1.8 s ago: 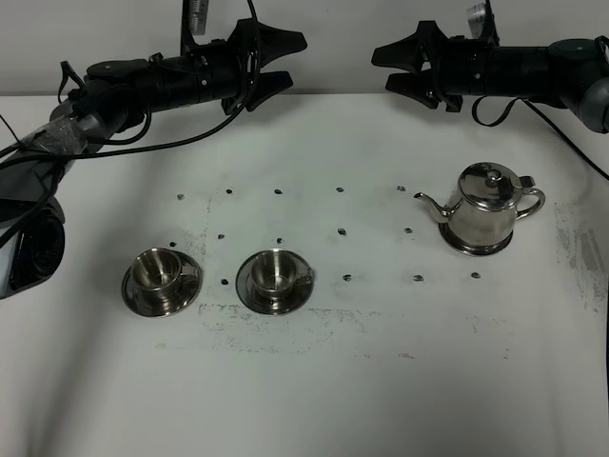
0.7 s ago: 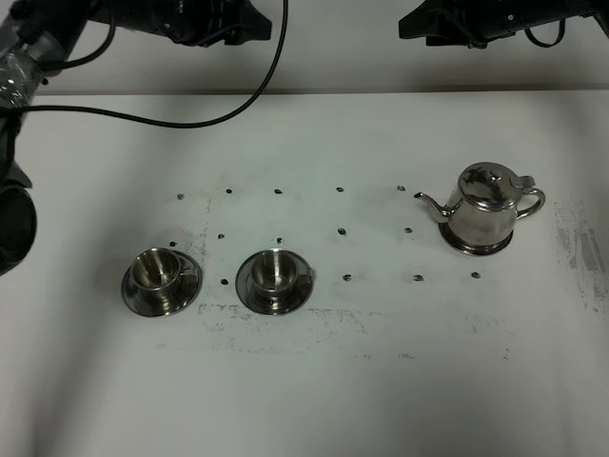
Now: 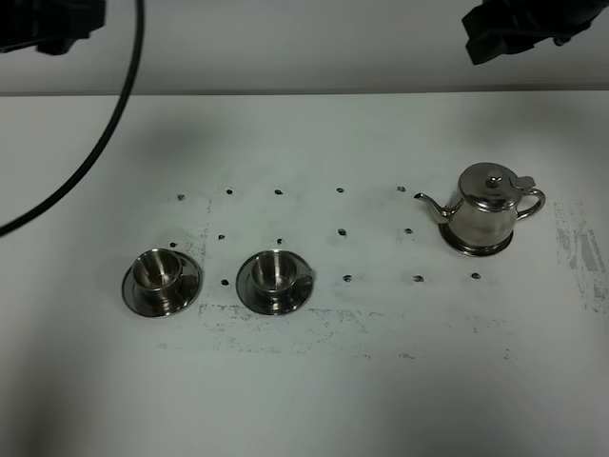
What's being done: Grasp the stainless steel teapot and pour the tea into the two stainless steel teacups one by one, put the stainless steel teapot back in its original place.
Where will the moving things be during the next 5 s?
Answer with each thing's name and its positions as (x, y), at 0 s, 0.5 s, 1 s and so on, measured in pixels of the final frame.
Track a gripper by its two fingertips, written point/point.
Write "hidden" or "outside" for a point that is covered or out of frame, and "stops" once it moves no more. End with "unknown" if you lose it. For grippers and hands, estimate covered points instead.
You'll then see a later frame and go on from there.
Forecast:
right gripper: (470, 53)/(465, 24) (505, 73)/(518, 37) (527, 83)/(553, 43) (526, 80)/(552, 40) (526, 78)/(552, 38) (519, 78)/(544, 36) (507, 107)/(539, 90) (503, 146)/(540, 152) (505, 178)/(536, 187) (505, 203)/(528, 218) (496, 214)/(517, 235)

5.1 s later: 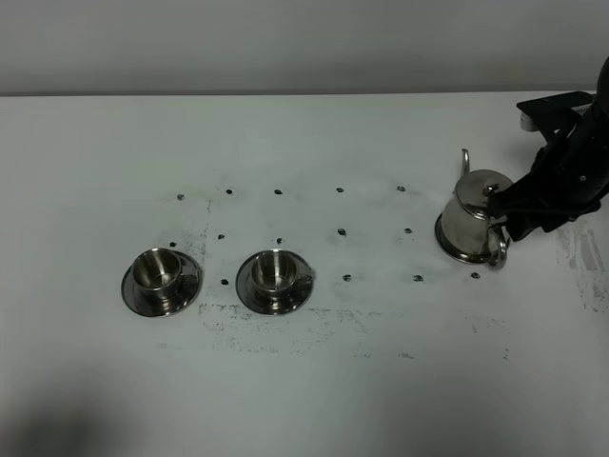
stainless steel teapot: (476, 213) (476, 213) (476, 213) (476, 213) (476, 213) (474, 207) (471, 185) (450, 164) (360, 165) (269, 172) (232, 180)
right gripper: (495, 215)/(516, 237) (491, 219)/(520, 231) (488, 223)/(525, 225) (484, 229)/(526, 222) (478, 239)/(519, 233) (482, 240)/(505, 236) (487, 222)/(498, 219) (474, 201)/(484, 197) (401, 187)/(408, 181) (315, 175)/(319, 167) (274, 169)/(272, 162)

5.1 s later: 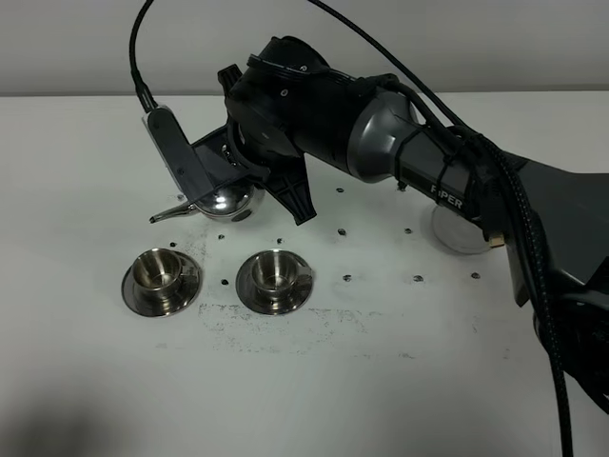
stainless steel teapot: (226, 182) (219, 203) (216, 207) (206, 203) (197, 201) (197, 200) (197, 199) (196, 198) (204, 195) (219, 189) (203, 204)
right gripper: (266, 169)/(264, 161) (255, 181)/(250, 174) (248, 180)/(243, 173) (237, 173)/(231, 168) (227, 172)/(221, 167) (226, 170)/(220, 165) (226, 170)/(219, 165) (226, 169)/(219, 164) (235, 168)/(229, 162) (255, 167)/(250, 160) (249, 199)/(248, 191)

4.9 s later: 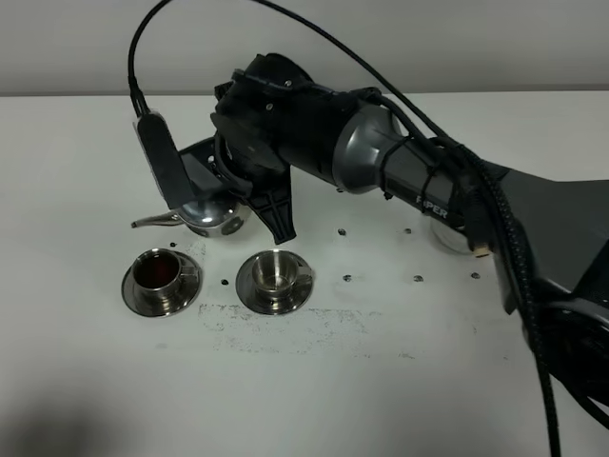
stainless steel teapot: (212, 196) (173, 230) (164, 290) (166, 332) (191, 311) (274, 218) (341, 196) (347, 203) (342, 201) (337, 200) (330, 199)
right gripper: (256, 188)/(255, 180) (225, 235)/(228, 228) (213, 305)/(218, 297) (212, 352)/(218, 345) (235, 332)/(241, 325) (320, 236)/(325, 228) (385, 191)/(386, 183) (389, 185)/(386, 178) (381, 180)/(377, 173) (374, 174)/(369, 168) (366, 171)/(361, 165)

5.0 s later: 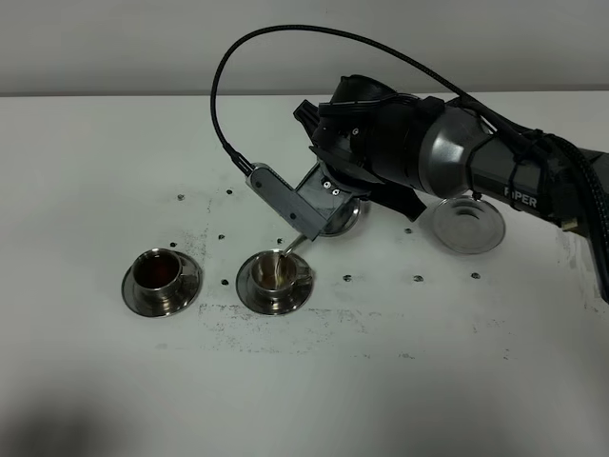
stainless steel teapot: (330, 199) (324, 199) (323, 195) (322, 192) (322, 190) (321, 189) (316, 190) (319, 191) (334, 196) (327, 219) (333, 302)
right gripper: (366, 171)/(362, 165) (358, 170)/(352, 164) (355, 167)/(349, 160) (353, 163)/(348, 157) (352, 160)/(346, 155) (350, 159)/(344, 153) (344, 160)/(338, 154) (349, 162)/(343, 156) (373, 179)/(369, 172) (374, 230)/(379, 223) (372, 334)/(381, 328)

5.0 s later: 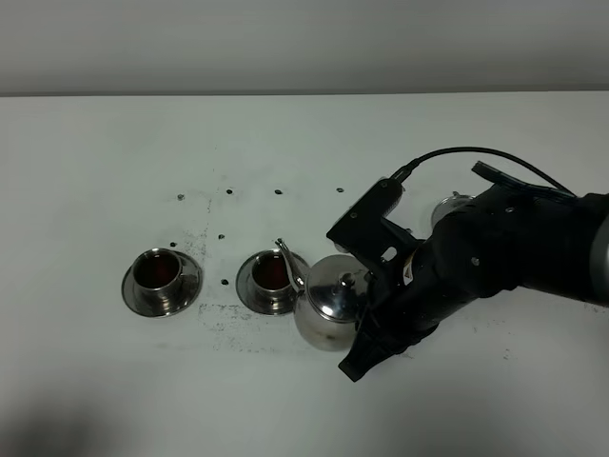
stainless steel teapot: (333, 302) (429, 232) (499, 183) (486, 195) (472, 199) (471, 201) stops
right gripper: (372, 334)/(381, 328) (458, 272)/(468, 266) (520, 227)/(530, 223) (502, 235)/(514, 231) (488, 238)/(499, 234) (485, 238)/(506, 232) (484, 235)/(528, 226) (496, 215)/(553, 203) (569, 228)/(580, 199) outside outside

